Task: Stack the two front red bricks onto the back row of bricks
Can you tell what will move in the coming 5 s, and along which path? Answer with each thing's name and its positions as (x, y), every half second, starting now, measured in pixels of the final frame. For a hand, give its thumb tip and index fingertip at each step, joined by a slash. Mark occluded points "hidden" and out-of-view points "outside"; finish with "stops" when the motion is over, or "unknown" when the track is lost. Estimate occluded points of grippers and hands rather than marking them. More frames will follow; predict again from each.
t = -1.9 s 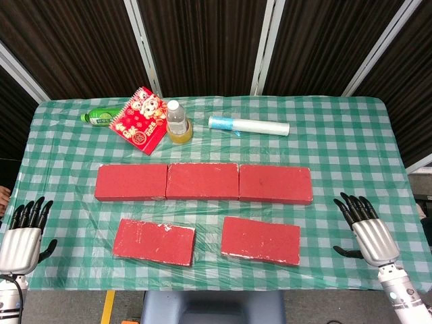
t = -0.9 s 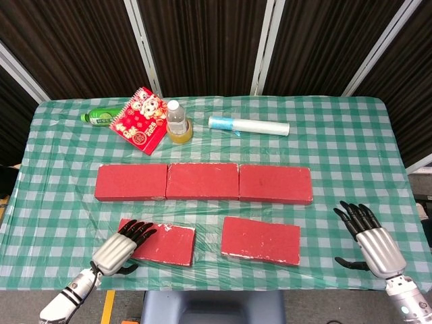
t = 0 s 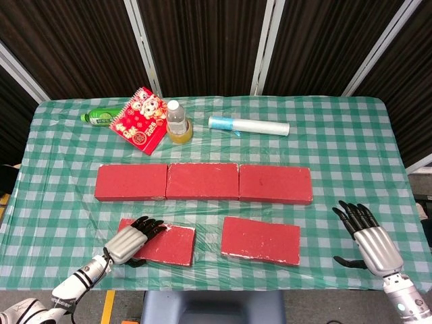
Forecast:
red brick: (155, 242) (153, 239) (148, 221) (147, 187) (155, 174) (164, 174) stops
left robot hand: (146, 261)/(166, 227) (145, 257)/(165, 222) (140, 241)/(159, 203) (140, 208)/(155, 170) (149, 193)/(163, 156) (159, 193)/(173, 156) (160, 194)/(174, 159) stops
right robot hand: (334, 257)/(332, 208) (334, 257)/(332, 208) (334, 257)/(332, 208) (335, 255)/(333, 206) (339, 253)/(339, 204) stops

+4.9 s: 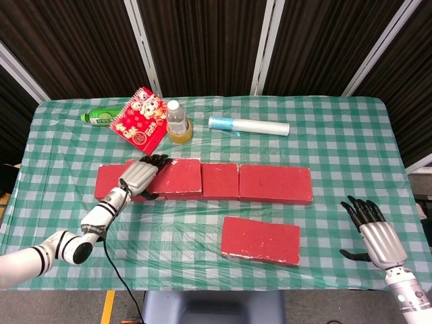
red brick: (261, 240) (261, 240) (261, 240) (261, 240) (261, 240) (261, 237) (262, 213) (263, 171) (253, 174) (246, 175) (243, 176)
left robot hand: (158, 195)/(173, 159) (158, 197)/(173, 162) (142, 198)/(157, 161) (98, 222)/(103, 183) (76, 234)/(76, 195) (78, 234)/(79, 196) (76, 236)/(78, 197) (73, 233)/(74, 195) stops
right robot hand: (340, 250)/(341, 202) (340, 250)/(342, 202) (331, 252)/(331, 203) (292, 258)/(286, 212) (267, 262)/(258, 217) (262, 258)/(252, 216) (263, 236)/(252, 192) (263, 190)/(252, 149) (254, 192)/(242, 153) (247, 192)/(235, 154) (245, 192)/(232, 154)

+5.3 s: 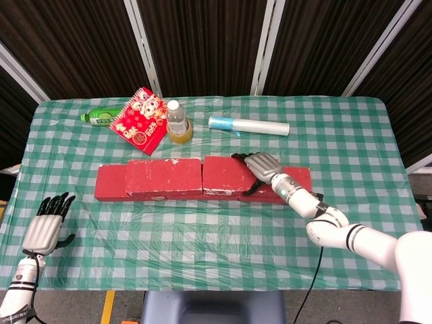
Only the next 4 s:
right robot hand: (243, 193)/(231, 155) (241, 195)/(230, 156) (242, 195)/(230, 156) (244, 195)/(232, 157) (258, 195)/(246, 155) (299, 202)/(289, 161) (291, 209)/(281, 175) (288, 210)/(279, 172) (295, 210)/(286, 167)

